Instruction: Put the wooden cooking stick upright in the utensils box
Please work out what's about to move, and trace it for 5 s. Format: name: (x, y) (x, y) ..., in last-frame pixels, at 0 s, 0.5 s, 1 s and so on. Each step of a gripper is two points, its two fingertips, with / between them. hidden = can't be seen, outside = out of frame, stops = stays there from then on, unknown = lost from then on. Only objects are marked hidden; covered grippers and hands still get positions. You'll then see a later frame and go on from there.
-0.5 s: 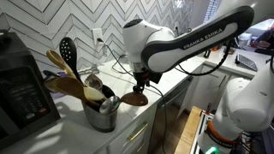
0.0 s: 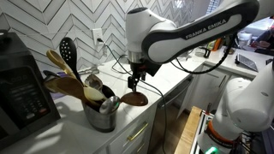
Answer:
wooden spatula with a hole: hidden hidden hidden hidden hidden hidden hidden (89, 71) (92, 60) (82, 51) (71, 34)
gripper: (143, 81)/(135, 91) (133, 64)/(121, 71) (123, 67)/(111, 75) (107, 74)/(92, 82) (96, 84)/(87, 87) (94, 89)/(88, 92) (94, 91)/(92, 91) (97, 75)/(95, 75) (102, 66)/(100, 67) (89, 59)/(88, 60) (83, 45)/(81, 46)

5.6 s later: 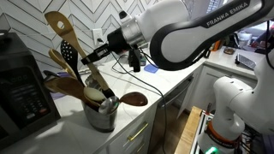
wooden spatula with a hole: (75, 46) (60, 49) (77, 57) (75, 64) (75, 64) (83, 50) (89, 44) (91, 55) (87, 64) (84, 68) (82, 72)
glossy brown spoon: (128, 100) (128, 100) (128, 100) (128, 100) (128, 101) (128, 100) (128, 100) (127, 101) (127, 102) (125, 107) (123, 112)
black perforated spoon: (74, 66) (74, 66) (74, 66) (74, 66) (74, 66) (74, 66) (74, 66) (74, 66) (76, 66) (79, 66) (83, 66)
steel serving spoon: (109, 107) (109, 107) (109, 107) (109, 107) (109, 107) (109, 107) (109, 107) (108, 107) (107, 108) (104, 110) (101, 112)
light wooden spoon: (68, 71) (68, 71) (68, 71) (68, 71) (68, 71) (68, 71) (68, 71) (69, 70) (71, 70) (74, 70) (78, 69)
gripper: (83, 61)/(82, 62) (76, 69)/(75, 70) (89, 76)/(88, 78) (87, 81)/(87, 83) (86, 84)/(86, 86) (89, 65)/(88, 66) (90, 61)/(89, 62) (96, 71)/(95, 72) (93, 79)/(92, 80) (92, 85)/(92, 87) (94, 88)/(93, 93)

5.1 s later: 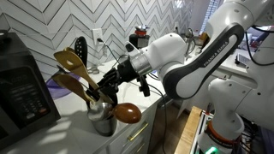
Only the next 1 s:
gripper: (94, 88)/(93, 94) (97, 70)/(93, 84) (110, 53)/(104, 64)

